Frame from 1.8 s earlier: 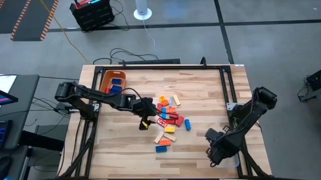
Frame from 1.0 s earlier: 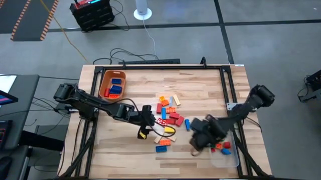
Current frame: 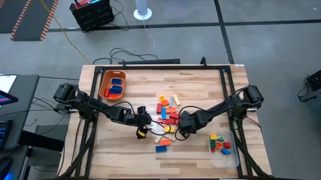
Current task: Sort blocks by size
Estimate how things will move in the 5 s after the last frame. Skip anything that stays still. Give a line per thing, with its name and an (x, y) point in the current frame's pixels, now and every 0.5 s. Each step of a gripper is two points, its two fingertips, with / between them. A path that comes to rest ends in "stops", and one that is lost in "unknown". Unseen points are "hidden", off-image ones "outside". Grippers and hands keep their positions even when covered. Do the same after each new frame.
narrow blue brick: hidden hidden hidden (161, 125) (161, 125) (160, 125) hidden hidden hidden hidden (113, 92)
robot's left gripper: (152, 120)/(152, 129) (154, 120)/(153, 129) (160, 124)/(159, 133) (162, 122)/(161, 132) (162, 118)/(161, 127) (161, 120)/(161, 126) (156, 119)/(155, 121) (115, 87)/(117, 89) (114, 90)/(117, 94) (131, 91)/(134, 96) (136, 93)/(139, 99)
robot's right gripper: (186, 127)/(191, 122) (187, 127)/(189, 124) (172, 129)/(172, 125) (162, 128)/(163, 123) (162, 128)/(162, 124) (160, 128)/(160, 123) (166, 129)/(167, 120) (171, 125)/(173, 116) (170, 127)/(172, 118) (164, 150)/(163, 140) (159, 154)/(156, 144)

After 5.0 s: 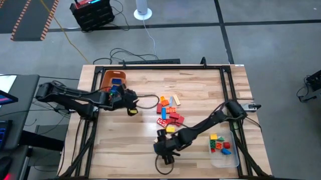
wide blue brick: hidden hidden hidden hidden (159, 121) (158, 121) (158, 121) (157, 123) (139, 102) (117, 89) (117, 90)
yellow brick: (170, 129) (170, 129) (170, 129) (170, 125) hidden hidden hidden hidden (170, 123) stops
robot's left gripper: (136, 93)/(139, 99) (131, 97)/(135, 103) (131, 99)/(135, 104) (137, 102)/(139, 108) (146, 110)/(148, 116) (154, 115)/(155, 122) (157, 117)/(157, 124) (157, 121)/(157, 125) (138, 100)/(140, 104) (114, 86)/(117, 89) (114, 84)/(121, 89)
robot's right gripper: (159, 154)/(156, 144) (160, 153)/(157, 143) (161, 152)/(158, 144) (160, 142)/(159, 136) (159, 128)/(159, 122) (155, 122)/(156, 116) (156, 124)/(156, 118) (155, 126)/(155, 119) (163, 119)/(166, 110) (164, 119)/(166, 111) (161, 135)/(160, 126)

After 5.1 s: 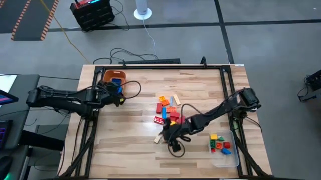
wooden plank: (159, 138) (159, 138) (159, 138) (159, 138) hidden hidden hidden (160, 114) (159, 114) hidden hidden
robot's left gripper: (116, 83)/(123, 89) (122, 86)/(128, 92) (122, 86)/(128, 92) (122, 86)/(128, 93) (126, 88)/(131, 95) (142, 98)/(145, 107) (158, 112)/(158, 121) (163, 112)/(163, 121) (163, 114)/(163, 118) (137, 94)/(138, 97) (113, 86)/(116, 89)
robot's right gripper: (161, 143)/(159, 134) (161, 141)/(157, 134) (162, 139)/(158, 133) (162, 135)/(160, 131) (168, 122)/(167, 118) (178, 124)/(178, 119) (165, 120)/(165, 115) (164, 117)/(164, 112) (164, 118)/(165, 113) (175, 118)/(176, 110) (172, 121)/(174, 113)

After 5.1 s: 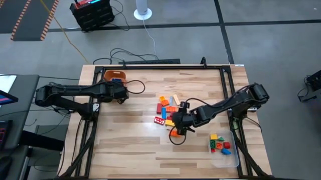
red block: hidden hidden hidden hidden hidden hidden hidden (174, 118) (164, 115) (159, 112) (157, 109)
robot's left gripper: (114, 85)/(118, 89) (129, 90)/(132, 96) (132, 95)/(135, 101) (132, 95)/(135, 101) (131, 95)/(134, 101) (140, 100)/(142, 107) (146, 107)/(147, 114) (153, 108)/(154, 115) (159, 107)/(159, 115) (159, 105)/(160, 113) (159, 106)/(159, 111)
robot's right gripper: (174, 122)/(176, 114) (182, 128)/(182, 120) (184, 128)/(180, 119) (184, 125)/(180, 116) (185, 124)/(182, 117) (177, 121)/(176, 116) (172, 122)/(172, 116) (176, 125)/(177, 119) (159, 117)/(160, 110) (151, 113)/(152, 106) (150, 110)/(151, 102)

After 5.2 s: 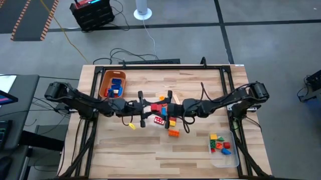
bright red brick: (159, 120) (159, 120) (159, 120) (159, 120) (159, 120) (159, 120) (159, 120) (156, 114) (151, 103) hidden hidden
red block: (156, 107) hidden hidden hidden (120, 80) (120, 80) (120, 80) (120, 80) (120, 80) hidden hidden
robot's left gripper: (158, 104)/(159, 109) (124, 83)/(127, 86) (113, 86)/(116, 88) (112, 81)/(118, 86) (131, 88)/(135, 95) (154, 114)/(153, 122) (161, 118)/(159, 126) (158, 119)/(157, 124) (148, 102)/(148, 105) (113, 82)/(116, 85) (122, 85)/(127, 92)
robot's right gripper: (151, 113)/(152, 104) (168, 111)/(170, 103) (166, 114)/(168, 105) (168, 115)/(170, 106) (169, 122)/(170, 113) (173, 123)/(175, 115) (176, 127)/(178, 119) (175, 127)/(177, 119) (175, 127)/(178, 119) (174, 130)/(177, 121) (174, 127)/(176, 118)

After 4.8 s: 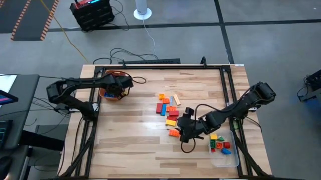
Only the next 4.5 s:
red block: (171, 118) (171, 118) (171, 118) (170, 118) (169, 118) (167, 116) (166, 116) (166, 116) (166, 116) (163, 116)
red block: (174, 114) (174, 114) (174, 114) hidden hidden (175, 119) hidden hidden hidden (176, 120)
orange brick: (171, 109) (171, 109) (171, 109) (171, 109) (172, 108) (174, 104) stops
wooden plank: (177, 100) (177, 100) (177, 100) (177, 100) (176, 99) (177, 94) (179, 90) stops
robot's left gripper: (112, 82)/(116, 87) (141, 94)/(144, 102) (148, 102)/(150, 111) (148, 104)/(149, 112) (148, 104)/(148, 112) (155, 108)/(155, 116) (155, 109)/(155, 117) stops
robot's right gripper: (174, 128)/(177, 119) (177, 122)/(179, 114) (174, 117)/(175, 109) (171, 116)/(173, 109) (173, 113)/(174, 108) (168, 112)/(169, 107) (169, 114)/(170, 109) (166, 118)/(167, 110) (166, 120)/(167, 112) (163, 117)/(163, 112)

